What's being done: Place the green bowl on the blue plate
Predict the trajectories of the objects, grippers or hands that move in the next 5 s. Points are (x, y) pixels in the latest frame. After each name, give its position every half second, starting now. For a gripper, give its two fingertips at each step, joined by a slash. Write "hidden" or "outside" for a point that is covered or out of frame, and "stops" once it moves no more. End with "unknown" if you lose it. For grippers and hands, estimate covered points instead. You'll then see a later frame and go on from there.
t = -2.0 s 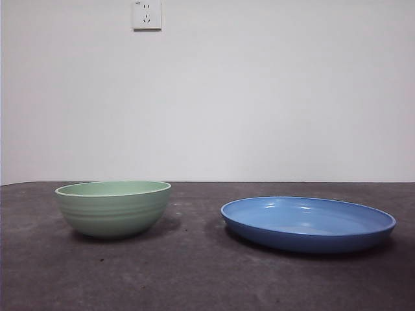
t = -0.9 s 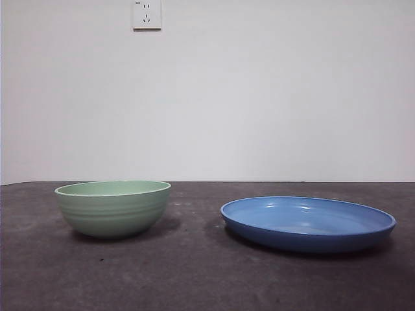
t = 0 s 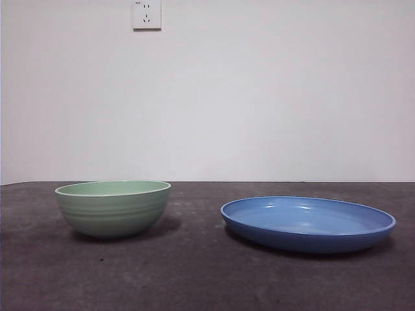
green bowl: (113, 209) (113, 209) (113, 209) (113, 209) (113, 209) (113, 209) (113, 209) (113, 209) (113, 209) (114, 208) (132, 178)
left gripper: outside outside (0, 50)/(4, 10) (0, 50)/(9, 10) (8, 66)/(41, 27) (42, 103)/(83, 82) (50, 166)/(92, 155) (56, 198)/(98, 190) (64, 196)/(88, 197) (71, 196)/(80, 199) (89, 167)/(96, 168)

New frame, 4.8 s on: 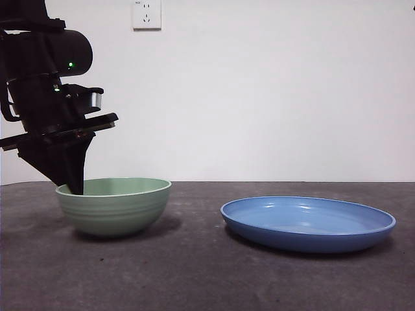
green bowl: (113, 206) (156, 145) (225, 128) (289, 166) (299, 197) (301, 203) stops
left gripper: (71, 194)/(79, 197) (112, 134)/(118, 135) (177, 124)/(184, 123) (239, 161)/(245, 161) (247, 191)/(254, 190) (228, 132)/(245, 126) (192, 61)/(218, 48) (115, 46)/(141, 25) (83, 76)/(107, 46) (83, 71)/(107, 41) (83, 71)/(107, 41)
right gripper: outside outside outside outside outside outside outside outside (408, 63)/(414, 78) (381, 155)/(414, 166) (370, 204)/(397, 211)

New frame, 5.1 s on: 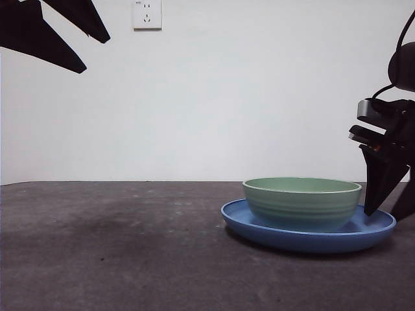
green bowl: (302, 205) (302, 205) (288, 198) (248, 151) (202, 156) (197, 183) (194, 198) stops
blue plate: (308, 224) (308, 224) (296, 218) (255, 170) (207, 174) (201, 202) (198, 217) stops
left gripper: (83, 71)/(107, 41) (84, 70)/(108, 40) (84, 70)/(108, 40) (84, 70)/(108, 40) (84, 70)/(108, 40) (84, 70)/(108, 40) (84, 70)/(108, 40) (84, 70)/(108, 40) (85, 69)/(107, 42) (89, 63)/(102, 48) (92, 59)/(99, 52)
right gripper: (368, 214)/(394, 220) (371, 215)/(378, 217) (359, 197)/(365, 199) (320, 156)/(326, 158) (272, 161)/(280, 166) (262, 188)/(280, 199) (269, 147)/(292, 162) (306, 62)/(330, 82) (341, 55)/(363, 78) (345, 63)/(359, 77) (348, 68)/(357, 76)

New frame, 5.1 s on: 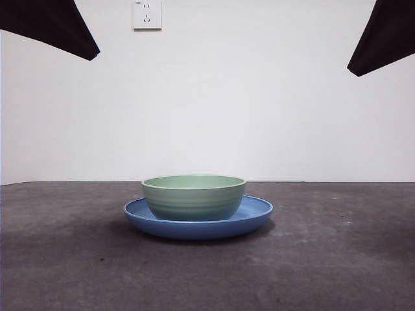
right gripper: (348, 68)/(357, 76) (348, 68)/(357, 76) (348, 68)/(357, 76) (348, 68)/(357, 76) (348, 68)/(357, 76) (348, 68)/(357, 76) (348, 68)/(357, 76) (348, 68)/(357, 76) (355, 60)/(363, 68) (410, 21)/(412, 29) outside

